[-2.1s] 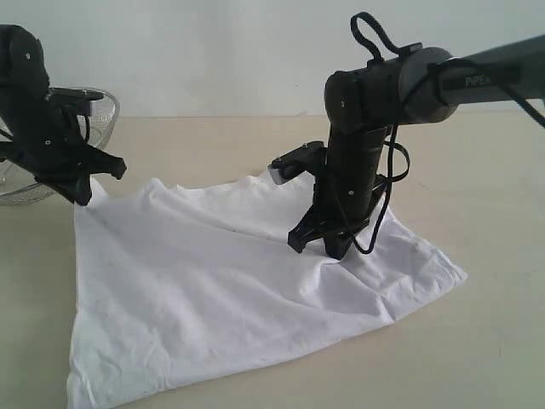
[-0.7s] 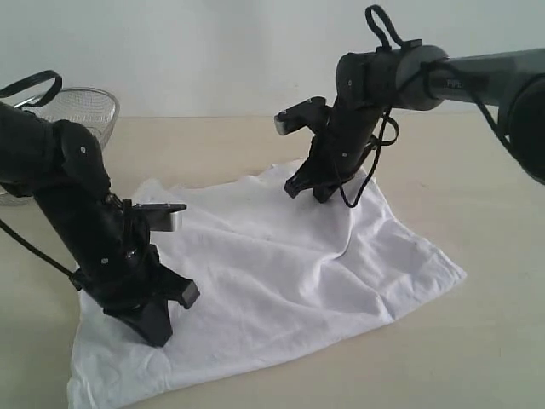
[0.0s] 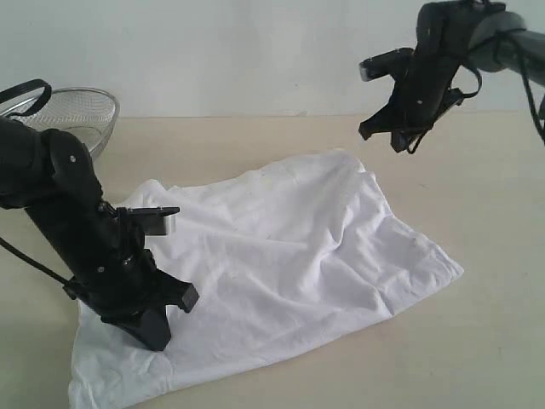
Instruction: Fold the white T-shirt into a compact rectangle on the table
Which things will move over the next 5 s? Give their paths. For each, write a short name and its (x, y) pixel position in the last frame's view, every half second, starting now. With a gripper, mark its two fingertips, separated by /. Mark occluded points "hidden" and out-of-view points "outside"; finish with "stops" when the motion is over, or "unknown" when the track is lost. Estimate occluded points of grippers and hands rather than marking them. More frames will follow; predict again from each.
white T-shirt: (242, 268) (242, 268) (245, 269) (248, 270) (251, 271) (266, 281) (287, 297) (295, 305) stops
robot's left gripper: (162, 350)/(165, 351) (163, 347)/(166, 348) (162, 347)/(165, 347) (163, 345)/(166, 345) (162, 345)/(165, 345) (163, 346)/(166, 347) (164, 350)/(167, 351) (167, 350)/(170, 351) (173, 349)/(176, 350) stops
robot's right gripper: (394, 147)/(394, 147) (377, 189)/(378, 189) (382, 266)/(382, 266) (475, 296)/(475, 296) (440, 248)/(441, 248) (434, 297)/(434, 297) (478, 366)/(478, 366) (514, 328)/(515, 328) (530, 308)/(530, 308) (486, 257)/(489, 258) (462, 259)/(503, 273)

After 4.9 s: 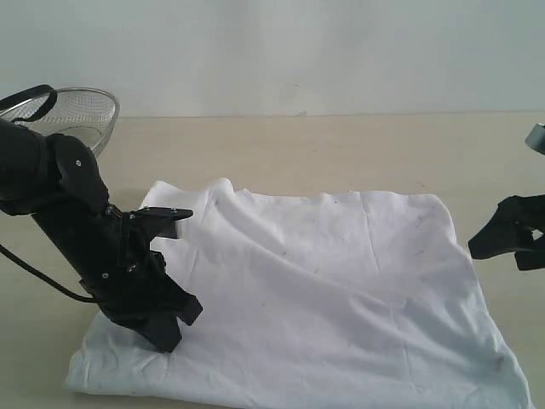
white T-shirt: (295, 305) (295, 305) (289, 303) (316, 302) (349, 293) (362, 283) (335, 287) (314, 297) stops
robot's left gripper: (176, 348)/(179, 349) (176, 348)/(179, 349) (176, 348)/(179, 349) (220, 336)/(223, 337) (242, 310)/(245, 311) (205, 248)/(208, 249) (182, 231)/(185, 232) (169, 261)/(172, 262) (169, 260)/(172, 261) (169, 257)/(172, 258) (167, 252)/(169, 252)
robot's right gripper: (467, 251)/(508, 263) (422, 280)/(458, 298) (387, 298)/(391, 299) (432, 302)/(436, 304) (466, 287)/(471, 289) (444, 204)/(449, 204) (354, 221)/(358, 221) (308, 261)/(314, 261) (268, 242)/(316, 242) (451, 220)/(456, 217) (466, 310)/(467, 310)

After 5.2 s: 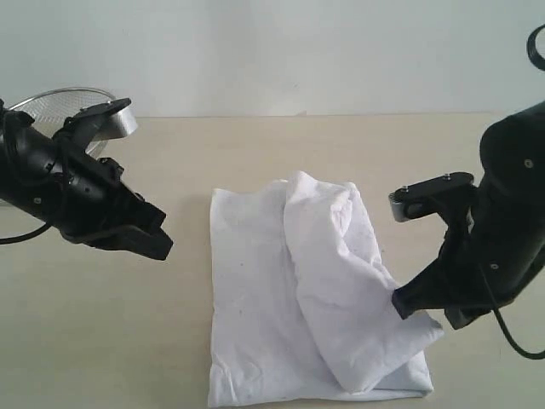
white T-shirt: (312, 297) (309, 297) (308, 297) (307, 298) (305, 299) (302, 300) stops
robot's left gripper: (167, 251)/(169, 252) (165, 252)/(168, 252) (145, 235)/(148, 235) (121, 230)/(124, 231) (257, 272)/(260, 273) (243, 267)/(245, 267) (213, 248)/(216, 248) (236, 275)/(239, 275) (237, 278)/(243, 272) (227, 285)/(250, 264) (250, 282)/(272, 259)
robot's right gripper: (454, 319)/(454, 319) (393, 338)/(393, 338) (293, 344)/(293, 344) (294, 266)/(294, 265) (382, 235)/(383, 235) (337, 283)/(337, 283) (337, 287)/(337, 287) (338, 290)/(339, 290) (339, 291)/(339, 291) (340, 292)/(340, 292) (369, 313)/(369, 313)

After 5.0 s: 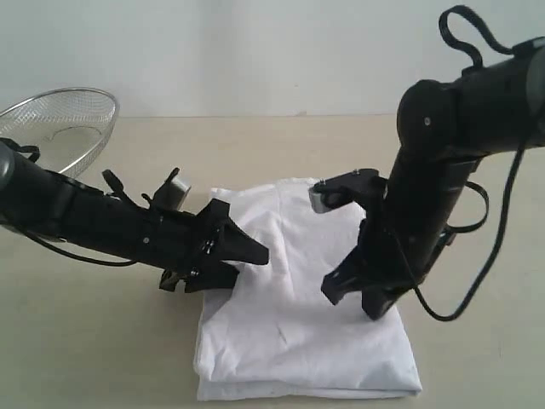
robot's left gripper: (250, 282)/(272, 259) (254, 266)/(257, 263) (247, 262)/(249, 260) (214, 270)/(215, 268) (220, 255)/(222, 254) (251, 356)/(254, 356) (239, 265)/(242, 265) (253, 240)/(255, 240) (245, 214)/(247, 214) (179, 188)/(181, 188) (154, 240)/(157, 240)
robot's right gripper: (369, 313)/(369, 313) (373, 347)/(373, 347) (372, 348)/(373, 348) (372, 348)/(373, 348) (368, 325)/(368, 325) (337, 224)/(337, 224) (372, 200)/(372, 200) (330, 257)/(330, 257) (341, 236)/(341, 236) (429, 169)/(429, 169) (377, 200)/(385, 210)

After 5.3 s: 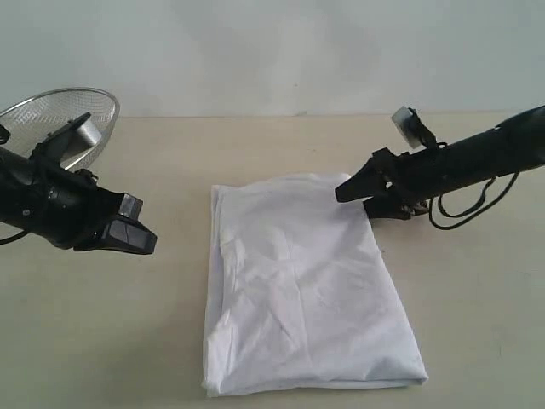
white T-shirt: (305, 292) (331, 260) (358, 228) (380, 199) (387, 186) (395, 173) stops
robot's left gripper: (152, 247)/(155, 247) (152, 246)/(155, 246) (152, 245)/(155, 245) (153, 248)/(156, 248) (156, 249)/(159, 249) (152, 242)/(155, 241) (157, 218)/(160, 218) (180, 207)/(183, 207) (181, 230)/(183, 231) stops
robot's right gripper: (336, 200)/(354, 217) (329, 220)/(331, 221) (379, 186)/(380, 186) (396, 132)/(397, 132) (424, 115)/(424, 115) (408, 111)/(441, 114) (466, 54)/(466, 54) (471, 108)/(472, 108) (477, 227)/(477, 227) (480, 226)/(480, 226) outside

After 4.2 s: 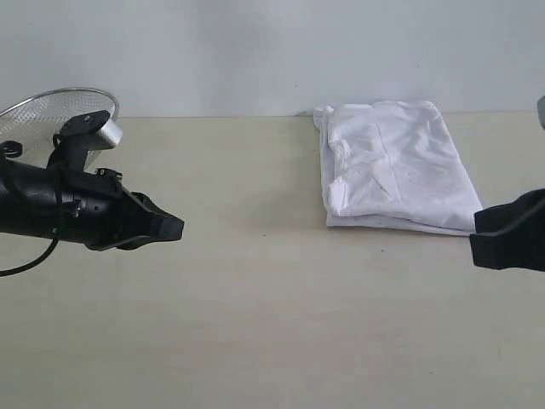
robot's left gripper: (180, 230)/(183, 230) (180, 230)/(183, 230) (180, 230)/(183, 230) (180, 230)/(183, 231) (180, 230)/(183, 231) (180, 230)/(183, 231) (180, 230)/(183, 231) (165, 207)/(168, 207) outside outside outside
robot's right gripper: (480, 225)/(480, 225) (494, 209)/(495, 209) outside outside outside outside outside stops

